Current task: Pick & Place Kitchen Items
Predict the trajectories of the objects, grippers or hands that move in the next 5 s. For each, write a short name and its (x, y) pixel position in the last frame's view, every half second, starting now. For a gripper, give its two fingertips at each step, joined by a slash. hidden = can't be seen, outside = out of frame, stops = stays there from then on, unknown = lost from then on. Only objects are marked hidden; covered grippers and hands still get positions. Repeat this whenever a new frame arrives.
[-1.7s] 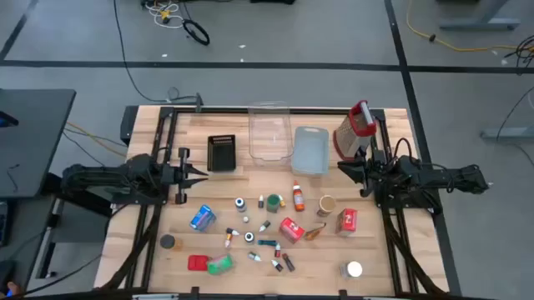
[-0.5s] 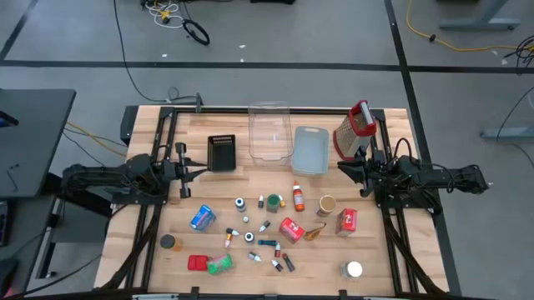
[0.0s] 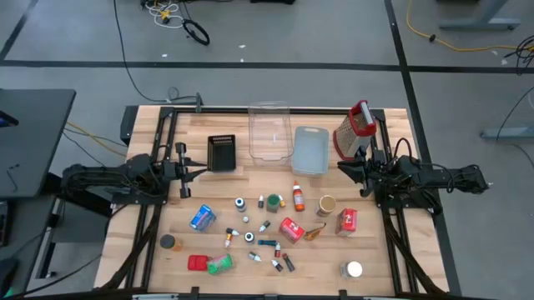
robot's left gripper: (209, 166)/(210, 169) (209, 166)/(210, 169) (209, 167)/(210, 170) (198, 176)/(197, 179) (196, 175)/(195, 178) (199, 165)/(197, 173) (209, 157)/(208, 165) (222, 146)/(224, 155) (237, 160)/(237, 169) (242, 159)/(242, 170) (231, 163)/(232, 172)
robot's right gripper: (337, 166)/(337, 163) (337, 166)/(337, 163) (337, 166)/(337, 163) (337, 166)/(337, 163) (337, 166)/(337, 163) (348, 155)/(348, 151) (372, 131)/(375, 128) (369, 138)/(376, 130) (366, 151)/(369, 139) (329, 164)/(329, 150) (305, 176)/(304, 162)

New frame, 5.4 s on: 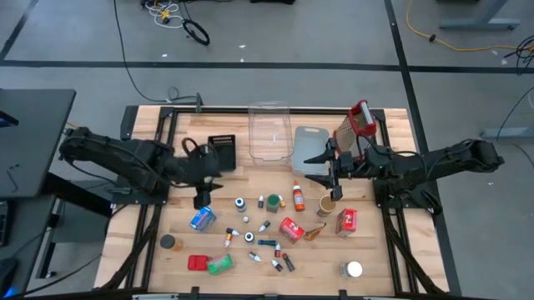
blue carton: (203, 218) (203, 218) (203, 218) (203, 218) (201, 218) (202, 215) (205, 209) (209, 198) (234, 161) (255, 127) (261, 116)
robot's left gripper: (220, 178)/(222, 187) (208, 194)/(214, 205) (201, 203)/(209, 213) (198, 209)/(206, 217) (195, 212)/(203, 220) (198, 210)/(205, 219) (203, 208)/(206, 212) (211, 192)/(214, 196) (225, 150)/(228, 155) (249, 119)/(250, 124) (255, 110)/(256, 115)

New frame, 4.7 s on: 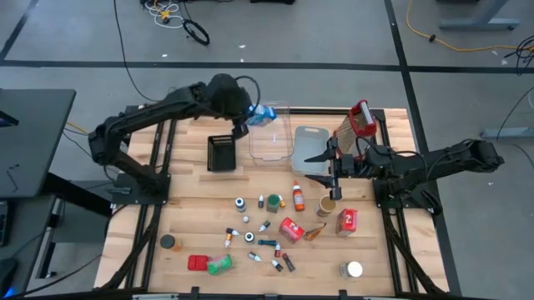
robot's left gripper: (251, 111)/(253, 116) (258, 114)/(258, 118) (254, 113)/(254, 119) (253, 107)/(253, 117) (256, 101)/(255, 113) (259, 98)/(260, 110) (248, 109)/(251, 124) (237, 142)/(237, 158) (242, 185)/(240, 200) (243, 206)/(243, 221) (248, 231)/(247, 246)

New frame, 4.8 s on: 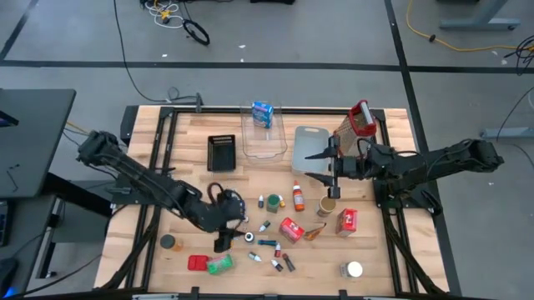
green carton: (219, 264) (220, 264) (220, 264) (220, 263) (230, 242) (240, 220) (250, 198) (261, 156) (263, 129) (263, 120) (257, 122)
robot's left gripper: (244, 221)/(244, 235) (243, 245)/(242, 260) (227, 252)/(228, 268) (224, 255)/(225, 270) (226, 254)/(227, 264) (239, 244)/(240, 253) (248, 191)/(250, 200) (261, 152)/(262, 160) (262, 125)/(262, 132) (264, 115)/(264, 121) (260, 118)/(260, 124)
robot's right gripper: (305, 173)/(305, 158) (302, 167)/(304, 151) (302, 167)/(303, 152) (300, 168)/(301, 153) (300, 168)/(301, 153) (300, 168)/(301, 153) (300, 168)/(301, 153) (300, 169)/(300, 154) (299, 170)/(299, 155) (291, 180)/(290, 167) (290, 181)/(289, 168)

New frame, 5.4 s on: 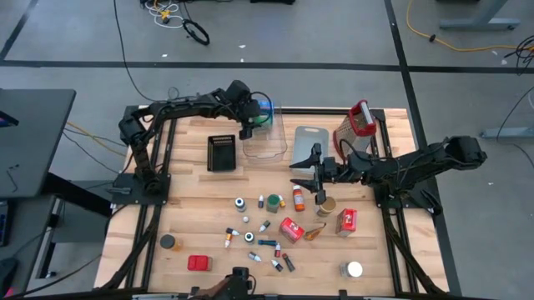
pink-red carton: (291, 230) (291, 230) (291, 230) (291, 230) (291, 230) (291, 230) (291, 230) (293, 228) (294, 227) (286, 208) (273, 180)
robot's left gripper: (260, 118)/(260, 127) (254, 113)/(255, 123) (254, 109)/(256, 120) (243, 129)/(242, 141) (225, 159)/(221, 172) (226, 160)/(223, 172) (232, 161)/(229, 173) stops
robot's right gripper: (290, 180)/(289, 167) (290, 180)/(289, 167) (290, 180)/(289, 167) (293, 194)/(290, 180) (277, 210)/(274, 196) (274, 226)/(274, 213) (283, 232)/(287, 217) (288, 234)/(292, 219) (291, 233)/(294, 220) (285, 233)/(286, 227) (276, 203)/(276, 195)

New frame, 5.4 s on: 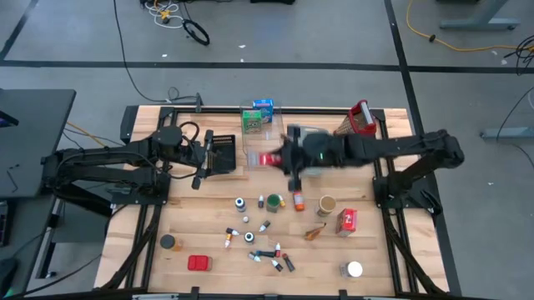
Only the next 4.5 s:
pink-red carton: (264, 159) (264, 127) (267, 124) (270, 127) stops
robot's right gripper: (267, 162)/(267, 153) (265, 125)/(265, 117) (269, 126)/(269, 119) (271, 129)/(272, 123) (271, 131)/(272, 121) (268, 125)/(270, 113) (270, 154)/(270, 140) (282, 202)/(282, 187) (313, 225)/(320, 214) (347, 225)/(361, 219)

